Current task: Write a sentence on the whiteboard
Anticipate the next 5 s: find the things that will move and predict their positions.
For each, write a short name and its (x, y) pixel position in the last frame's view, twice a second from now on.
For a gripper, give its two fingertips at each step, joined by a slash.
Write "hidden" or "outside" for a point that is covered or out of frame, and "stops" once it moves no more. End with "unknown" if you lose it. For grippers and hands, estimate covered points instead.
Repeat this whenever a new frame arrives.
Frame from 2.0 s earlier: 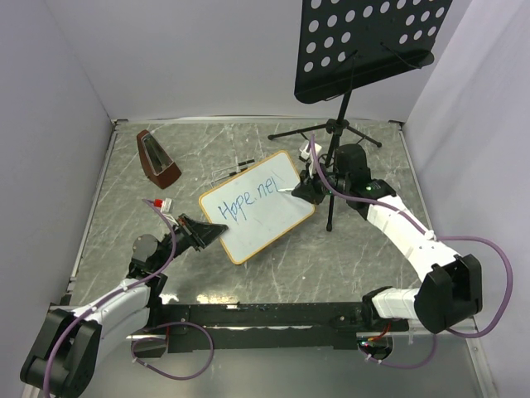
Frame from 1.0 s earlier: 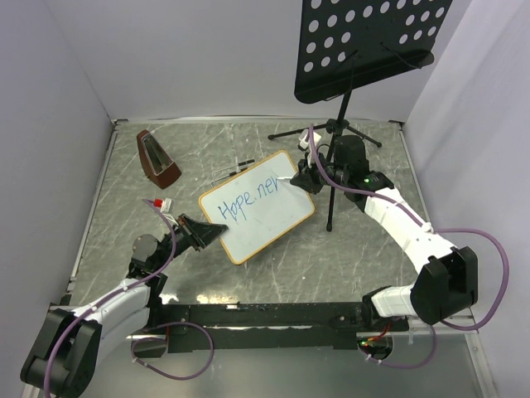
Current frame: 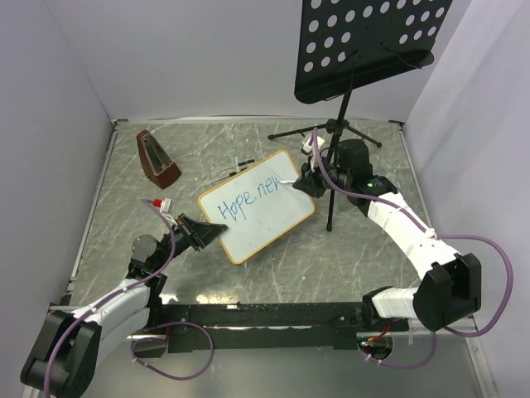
robot's right gripper: (294, 184)/(296, 182) (297, 182)/(298, 180) (295, 180)/(297, 178) (293, 182)/(295, 180) (295, 188)/(296, 186) (299, 180)/(300, 178) (298, 174)/(300, 173) (299, 177)/(300, 176) (299, 185)/(301, 183) (298, 180)/(299, 178) (298, 176)/(299, 175)

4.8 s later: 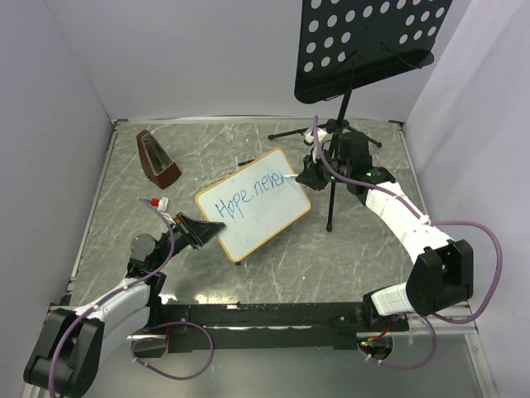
white marker pen: (299, 176) (301, 171) (299, 174) (287, 197) (276, 218) (275, 220) (275, 220) (274, 218) (272, 215) (270, 209) (268, 212)
robot's right gripper: (297, 178)/(299, 176) (299, 173)/(301, 171) (300, 169)/(301, 167) (283, 210)/(283, 207) (276, 220)/(276, 218) (276, 222)/(276, 220) (275, 222)/(275, 220) (275, 221)/(275, 219) (271, 220)/(271, 218) (269, 210)/(270, 207) (265, 213)/(265, 211)

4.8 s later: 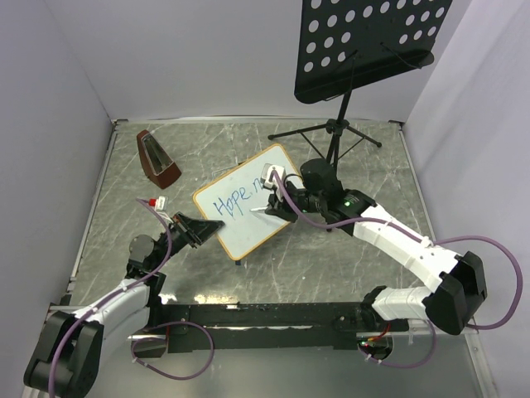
white marker pen: (267, 208) (268, 216) (269, 223) (268, 227) (263, 218) (262, 214) (268, 210) (272, 209) stops
robot's right gripper: (266, 211)/(266, 208) (266, 217)/(266, 214) (268, 226)/(269, 224) (267, 230)/(267, 227) (260, 219)/(261, 217) (262, 215)/(263, 212) (266, 212)/(267, 210) (272, 211)/(273, 209) stops

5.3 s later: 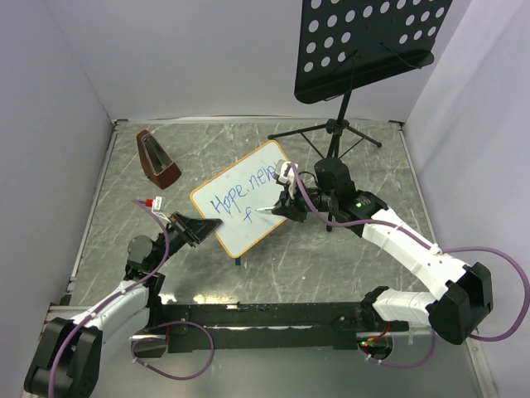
white marker pen: (274, 208) (274, 207) (274, 206) (273, 207) (273, 209) (274, 209) (274, 205) (277, 209) (281, 199) (277, 193) (280, 201)
robot's right gripper: (273, 210)/(273, 207) (273, 209)/(274, 207) (273, 207)/(274, 205) (272, 208)/(273, 205) (271, 214)/(272, 212) (273, 212)/(274, 210) (272, 206)/(273, 203) (276, 213)/(277, 210) (279, 199)/(280, 197) (276, 194)/(277, 192) (279, 200)/(279, 198)

